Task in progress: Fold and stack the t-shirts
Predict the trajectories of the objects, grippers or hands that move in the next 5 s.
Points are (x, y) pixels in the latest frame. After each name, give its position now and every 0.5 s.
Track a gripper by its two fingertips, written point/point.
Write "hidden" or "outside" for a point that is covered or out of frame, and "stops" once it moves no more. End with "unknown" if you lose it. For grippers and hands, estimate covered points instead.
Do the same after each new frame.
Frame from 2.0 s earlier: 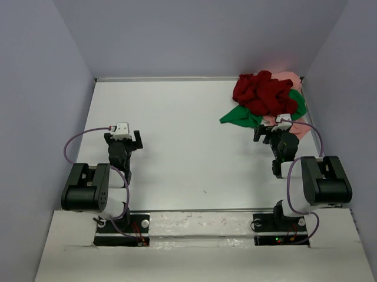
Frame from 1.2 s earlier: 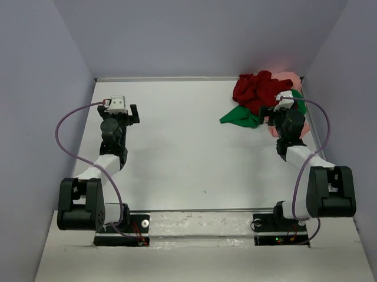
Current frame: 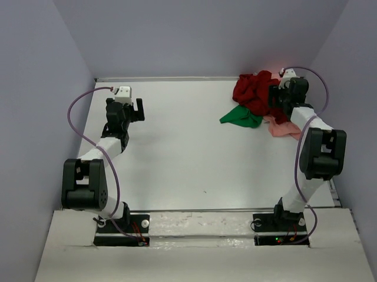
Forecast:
red t-shirt: (265, 95) (265, 95) (265, 95) (265, 95) (265, 95) (263, 95) (258, 94) (238, 102) (149, 147) (186, 149) (195, 136)
robot's left gripper: (122, 107)/(141, 107) (122, 107)/(141, 107) (123, 107)/(141, 107) (123, 107)/(141, 108) (123, 108)/(142, 108) (123, 108)/(142, 108) (123, 108)/(142, 108) (123, 106)/(142, 107) (124, 108)/(143, 108) (125, 108)/(143, 109) (129, 109)/(147, 111)
robot's right gripper: (269, 99)/(283, 98) (268, 103)/(273, 102) (271, 96)/(278, 95) (271, 97)/(278, 96) (271, 99)/(277, 99) (273, 102)/(273, 102) (252, 90)/(252, 90) (211, 98)/(211, 98) (166, 90)/(166, 90) (220, 99)/(220, 99) (218, 103)/(225, 101)

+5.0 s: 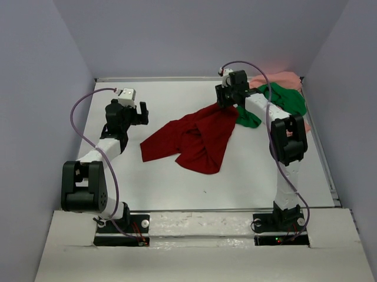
robot's left gripper: (129, 109)/(147, 111) (113, 106)/(132, 105) (100, 107)/(116, 104) (98, 92)/(118, 92) (154, 115)/(163, 117) (166, 126)/(176, 129) (167, 140)/(176, 142) (181, 144)/(189, 148) (183, 146)/(183, 146) (167, 126)/(167, 126) (162, 115)/(162, 115)
robot's right gripper: (217, 103)/(225, 101) (219, 89)/(231, 85) (225, 83)/(239, 77) (228, 84)/(242, 78) (228, 87)/(244, 81) (228, 94)/(243, 88) (228, 95)/(243, 90) (228, 94)/(243, 89) (228, 94)/(243, 90) (222, 99)/(236, 94) (219, 110)/(232, 106)

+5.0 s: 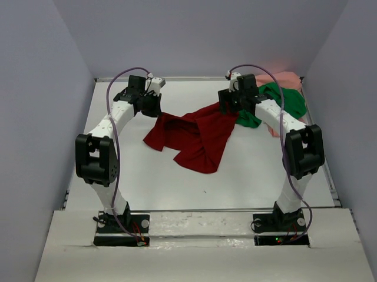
red t-shirt: (196, 134) (195, 133) (194, 133) (194, 133) (191, 129) (183, 116) (175, 104) (175, 89) (173, 81) (172, 86) (180, 101)
robot's left gripper: (162, 115)/(162, 115) (158, 113)/(158, 113) (157, 112)/(157, 112) (157, 113)/(157, 113) (157, 111)/(157, 111) (157, 111)/(157, 111) (133, 81)/(133, 81) (107, 61)/(107, 61) (84, 35)/(84, 35) (73, 21)/(73, 21) (118, 78)/(118, 78)
robot's right gripper: (219, 110)/(232, 106) (214, 114)/(225, 111) (190, 123)/(200, 118) (193, 127)/(204, 122) (197, 126)/(205, 122) (201, 127)/(201, 127) (226, 75)/(226, 75) (265, 56)/(265, 56) (285, 31)/(285, 31) (298, 10)/(298, 10) (254, 71)/(254, 71)

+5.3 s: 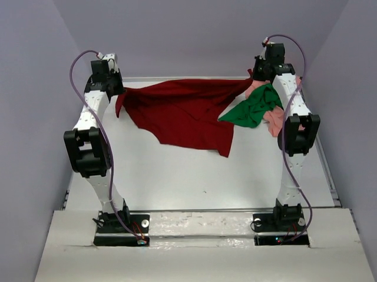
red t-shirt: (184, 110) (183, 87) (181, 96) (184, 120) (186, 126) (186, 126) (186, 126) (186, 126) (185, 126) (174, 124) (167, 126)
robot's left gripper: (123, 89)/(123, 89) (105, 61)/(105, 61) (89, 32)/(89, 32) (134, 103)/(134, 103) (127, 102)/(144, 100) (133, 93)/(151, 93) (148, 118)/(158, 117) (158, 129)/(158, 129) (162, 134)/(162, 134) (128, 133)/(128, 133) (119, 129)/(119, 129)
robot's right gripper: (252, 77)/(252, 77) (265, 58)/(265, 58) (283, 13)/(283, 13) (245, 87)/(245, 87) (236, 91)/(251, 93) (243, 66)/(256, 67) (218, 88)/(226, 88) (219, 87)/(227, 86) (219, 87)/(227, 86) (221, 85)/(228, 84) (218, 88)/(228, 87)

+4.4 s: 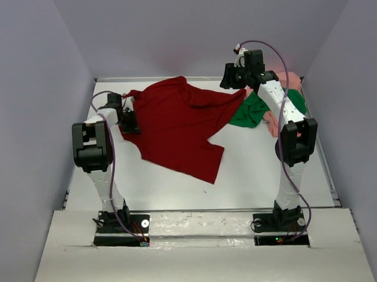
red t-shirt: (176, 124) (168, 126) (161, 127) (161, 127) (161, 127) (161, 127) (161, 127) (161, 127) (161, 127) (162, 127) (168, 127)
robot's left gripper: (139, 132)/(139, 132) (116, 130)/(116, 130) (126, 111)/(140, 109) (122, 105)/(140, 104) (122, 105)/(140, 104) (122, 103)/(140, 102) (121, 103)/(140, 101) (122, 104)/(140, 103) (121, 103)/(140, 102) (120, 102)/(139, 101) (121, 106)/(140, 105)
robot's right gripper: (220, 85)/(228, 85) (220, 86)/(229, 85) (195, 92)/(207, 90) (183, 97)/(194, 95) (174, 113)/(182, 113) (179, 111)/(190, 109) (179, 114)/(190, 107) (179, 105)/(188, 95) (176, 109)/(184, 100) (180, 107)/(180, 107) (189, 101)/(189, 101)

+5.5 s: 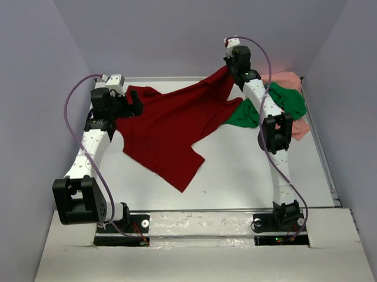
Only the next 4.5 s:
red t-shirt: (173, 126) (186, 123) (186, 123) (186, 123) (186, 123) (180, 123) (165, 126) (151, 129) stops
robot's left gripper: (125, 105)/(143, 105) (137, 105)/(154, 107) (151, 125)/(165, 127) (154, 139)/(167, 139) (156, 143)/(159, 143) (154, 143)/(154, 143) (126, 144)/(126, 144) (101, 147)/(101, 147) (123, 138)/(132, 137) (135, 144)/(144, 143)
robot's right gripper: (235, 65)/(235, 65) (231, 84)/(246, 78) (211, 82)/(227, 77) (210, 89)/(226, 84) (211, 86)/(226, 82) (213, 78)/(230, 73) (214, 78)/(230, 73) (212, 85)/(228, 81) (211, 94)/(227, 90) (212, 94)/(227, 90)

